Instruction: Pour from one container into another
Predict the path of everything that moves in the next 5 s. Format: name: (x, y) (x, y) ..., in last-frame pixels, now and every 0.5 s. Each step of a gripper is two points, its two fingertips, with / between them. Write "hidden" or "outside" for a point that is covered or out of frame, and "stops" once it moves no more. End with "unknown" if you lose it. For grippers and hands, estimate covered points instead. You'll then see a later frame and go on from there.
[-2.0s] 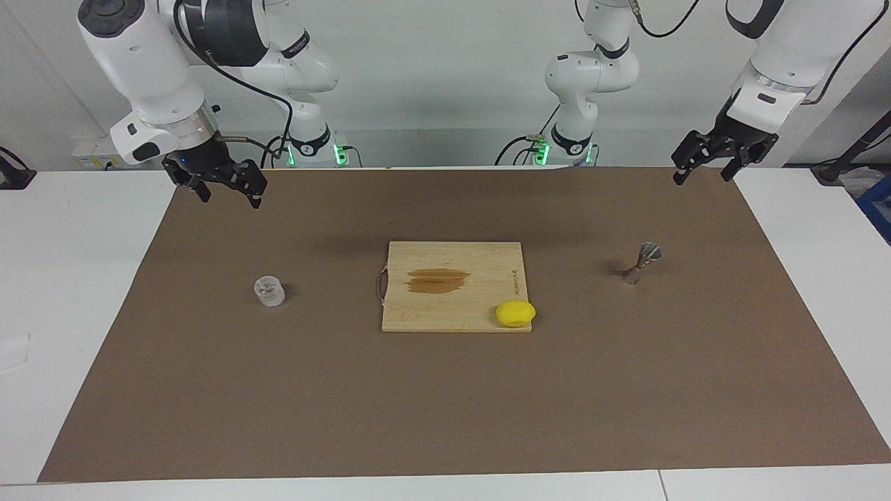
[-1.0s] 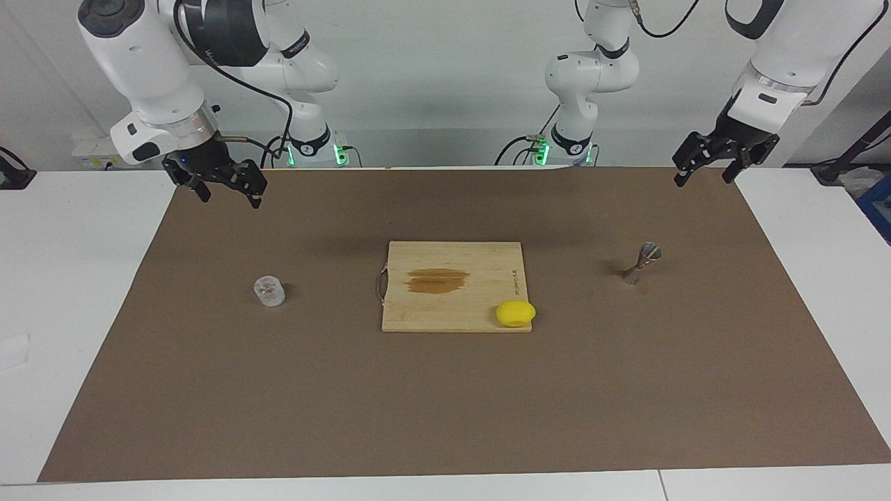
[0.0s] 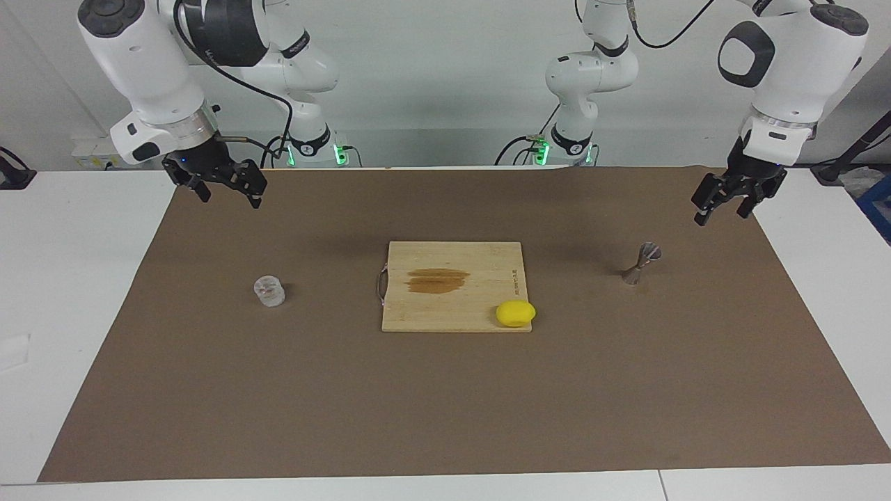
robot's left gripper: (702, 221)/(742, 214) (720, 255)/(755, 245) (715, 263)/(750, 253) (675, 251)/(711, 243) (664, 246)/(693, 243) (676, 242)/(701, 252) (668, 242)/(687, 269) (660, 237)/(678, 272) (652, 231)/(669, 267) (645, 232)/(660, 267) (642, 236)/(661, 269)

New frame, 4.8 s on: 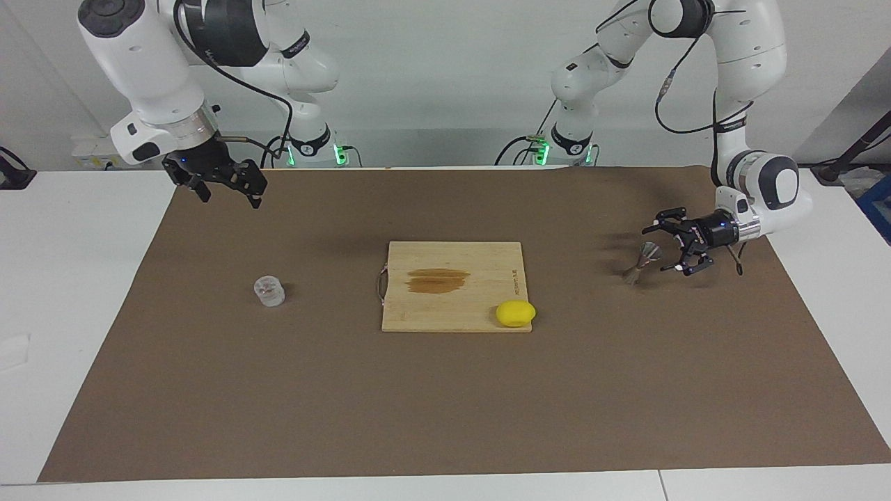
metal jigger: (642, 263) (642, 263) (642, 263) (642, 263) (642, 263) (641, 263) (629, 262) (572, 259) (521, 257) (473, 260) (428, 262)
robot's left gripper: (646, 233)/(663, 268) (638, 239)/(657, 271) (639, 238)/(659, 271) (639, 239)/(657, 269) (640, 242)/(655, 266) (640, 245)/(650, 263) (628, 241)/(637, 259) (578, 237)/(582, 256) (523, 234)/(525, 254) (471, 239)/(474, 259) (419, 241)/(423, 260)

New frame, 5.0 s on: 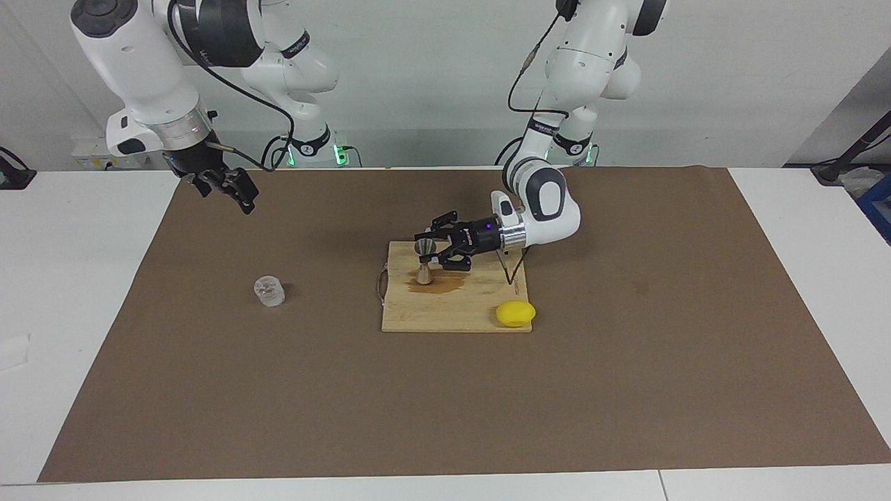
small clear plastic cup: (270, 291) (270, 291) (270, 291) (270, 291) (270, 291) (270, 291) (270, 291) (270, 290) (295, 281) (341, 272) (384, 261)
robot's left gripper: (417, 241)/(422, 260) (419, 247)/(425, 265) (422, 247)/(429, 270) (439, 248)/(453, 281) (502, 243)/(514, 273) (571, 232)/(577, 259) (640, 221)/(640, 247) (686, 208)/(687, 240) (678, 193)/(686, 231) (697, 177)/(725, 213) (690, 189)/(735, 205)
robot's right gripper: (208, 194)/(248, 209) (225, 202)/(241, 232) (230, 231)/(230, 267) (245, 256)/(239, 292) (250, 268)/(243, 301) (265, 273)/(256, 305) (276, 277)/(268, 306) (277, 285)/(272, 302) (296, 276)/(293, 294) (345, 267)/(342, 286) (381, 258)/(380, 277)

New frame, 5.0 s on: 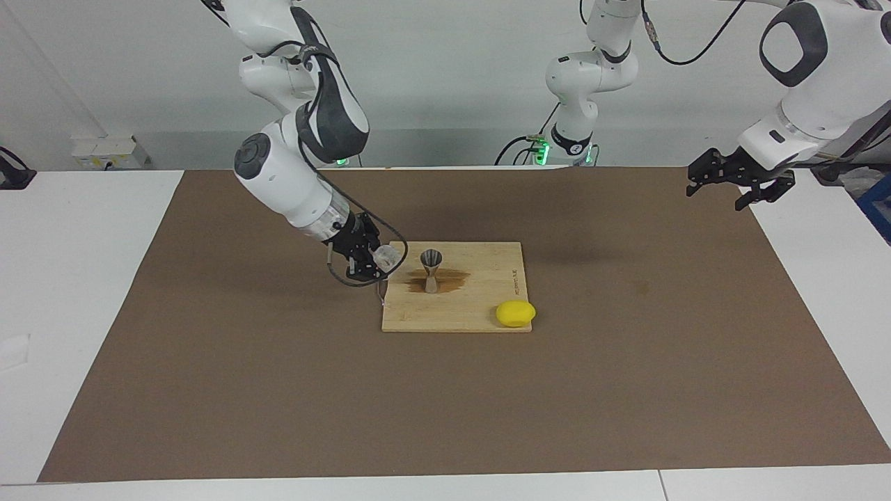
small clear plastic cup: (387, 260) (401, 258) (414, 256) (414, 258) (414, 258) (415, 254) (417, 251) (401, 255) (353, 270) (311, 282) (290, 287)
robot's left gripper: (691, 191)/(736, 205) (676, 198)/(722, 207) (673, 198)/(719, 206) (686, 210)/(733, 215) (680, 193)/(726, 196) (666, 180)/(712, 183) (666, 182)/(712, 185) (668, 186)/(714, 190) (668, 187)/(714, 190) (673, 189)/(718, 189) (677, 191)/(722, 189)
robot's right gripper: (384, 257)/(383, 277) (408, 256)/(408, 274) (409, 255)/(413, 272) (406, 254)/(412, 270) (406, 253)/(412, 269) (408, 249)/(413, 266) (409, 249)/(413, 266) (398, 253)/(401, 272) (360, 268)/(360, 287) (312, 275)/(310, 293) (295, 282)/(294, 299)

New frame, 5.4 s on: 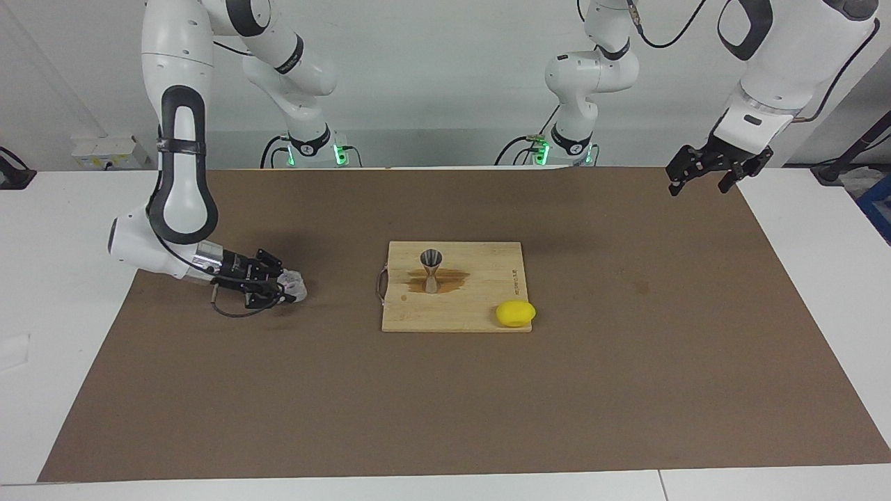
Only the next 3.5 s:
robot's right gripper: (294, 283)/(292, 300) (289, 274)/(283, 305) (279, 260)/(274, 290) (291, 250)/(312, 269) (273, 253)/(309, 264) (225, 214)/(271, 223) (211, 195)/(260, 202) (223, 194)/(271, 200)

